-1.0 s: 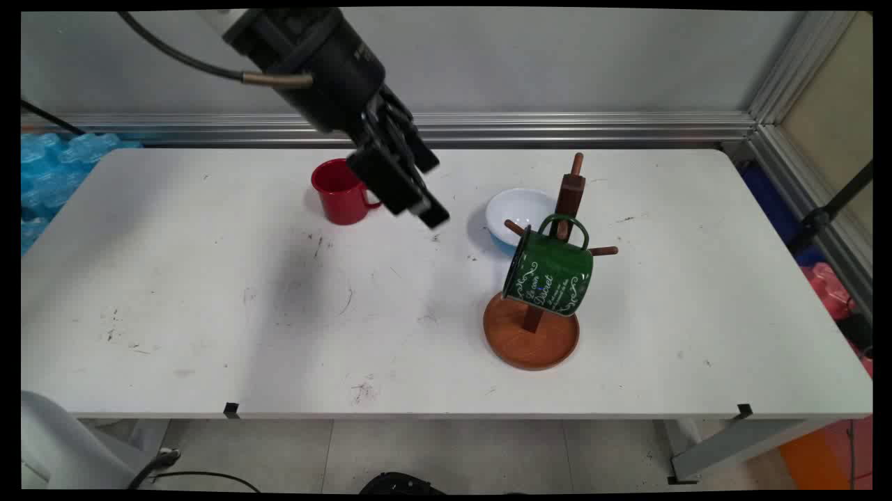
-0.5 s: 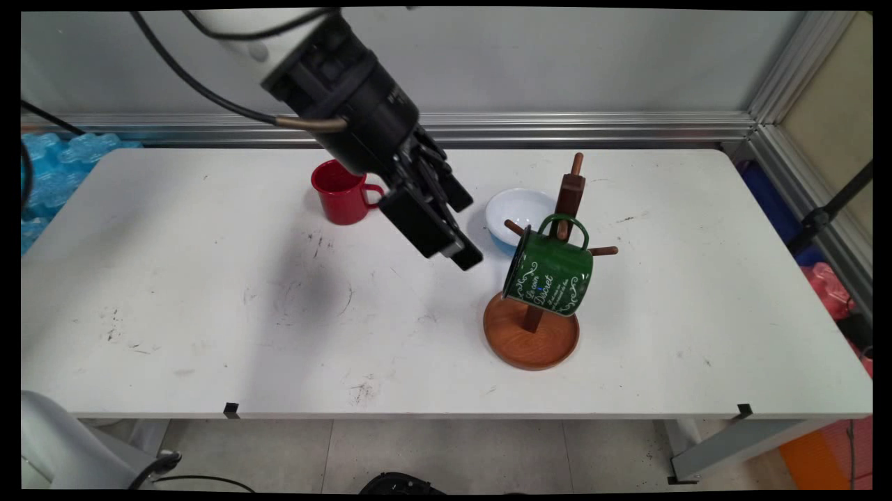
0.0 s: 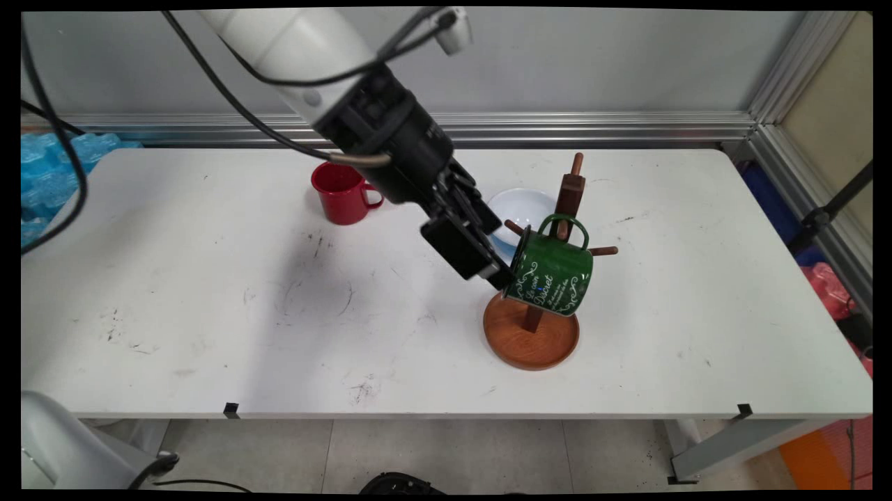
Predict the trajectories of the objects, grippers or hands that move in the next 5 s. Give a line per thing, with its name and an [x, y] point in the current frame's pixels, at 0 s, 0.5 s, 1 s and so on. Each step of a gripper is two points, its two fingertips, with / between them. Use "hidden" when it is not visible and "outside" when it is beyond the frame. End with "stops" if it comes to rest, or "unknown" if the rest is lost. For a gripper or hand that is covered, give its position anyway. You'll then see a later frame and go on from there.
green mug with white lettering: [551, 269] [551, 269] [551, 269] [558, 277] [565, 285] [572, 296] [578, 314] [583, 331] [533, 317] [435, 274] [367, 237]
black robot gripper: [509, 283]/[496, 228] [540, 293]/[528, 245] [553, 299]/[541, 263] [551, 301]/[543, 273] [549, 303]/[545, 283] [548, 308]/[547, 294] [548, 327]/[548, 312] [549, 345]/[550, 329] [498, 330]/[501, 314] [403, 285]/[407, 272] [338, 247]/[344, 235]

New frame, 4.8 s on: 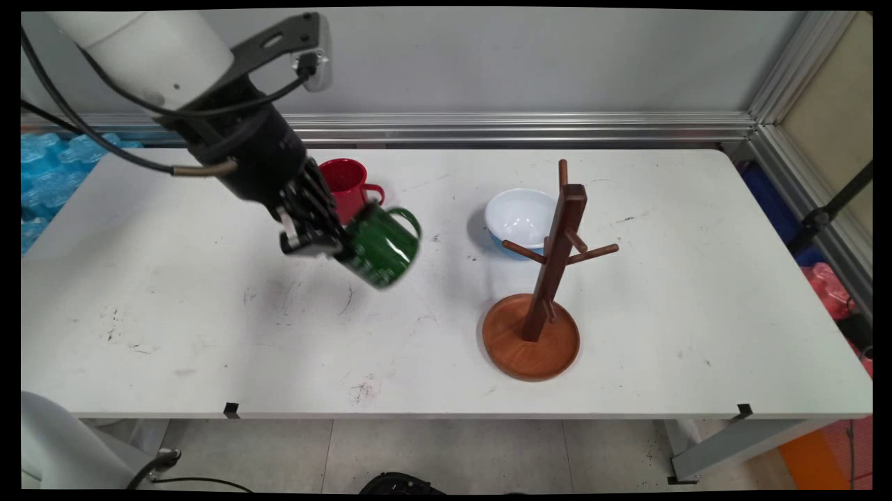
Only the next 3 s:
green mug with white lettering: [381, 246] [348, 222] [317, 203] [300, 216] [293, 231] [291, 243] [294, 245]
black robot gripper: [350, 256]/[355, 244] [321, 234]/[327, 222] [295, 215]/[300, 204] [281, 228]/[285, 217] [275, 244]/[279, 233] [275, 257]/[277, 246] [270, 279]/[276, 238]

